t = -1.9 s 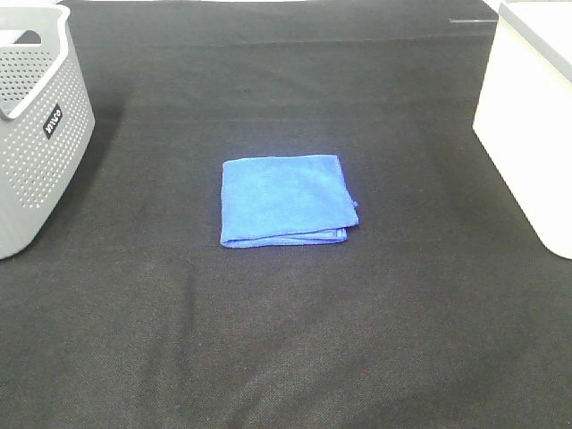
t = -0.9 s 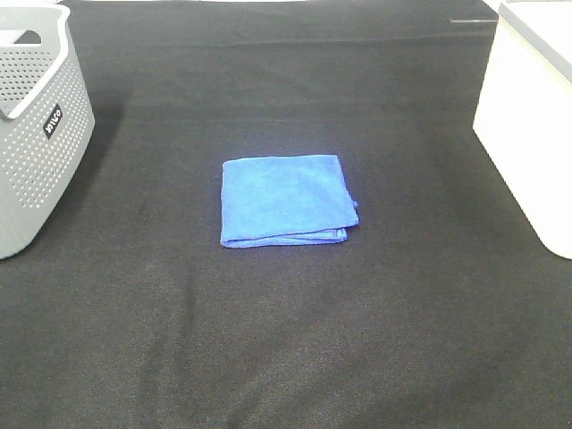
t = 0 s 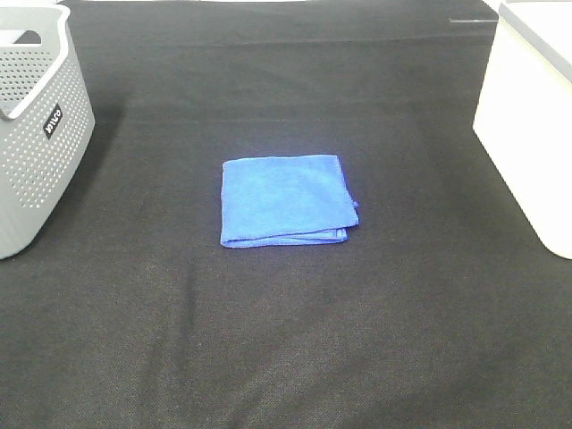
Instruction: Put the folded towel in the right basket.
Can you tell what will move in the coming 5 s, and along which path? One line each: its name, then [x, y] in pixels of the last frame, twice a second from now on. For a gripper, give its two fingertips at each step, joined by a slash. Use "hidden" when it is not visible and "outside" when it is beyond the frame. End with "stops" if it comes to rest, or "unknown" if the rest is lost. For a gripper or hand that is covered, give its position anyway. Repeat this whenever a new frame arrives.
black robot gripper: outside outside outside outside outside outside [485, 65]/[557, 80] [373, 128]/[441, 146] [320, 147]/[385, 167] [327, 154]/[387, 176] [330, 183]/[386, 206]

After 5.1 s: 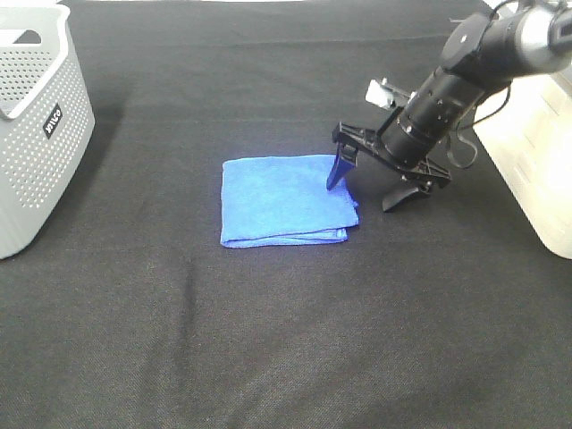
blue folded towel: [286, 200] [284, 200] [261, 202] [251, 175] [303, 42] [399, 0] hidden hidden hidden hidden hidden
black robot gripper: [329, 188]/[385, 210] [293, 181]/[348, 202] [261, 199]/[275, 206] [253, 161]/[267, 168] [267, 45]/[282, 51] outside outside outside outside outside outside

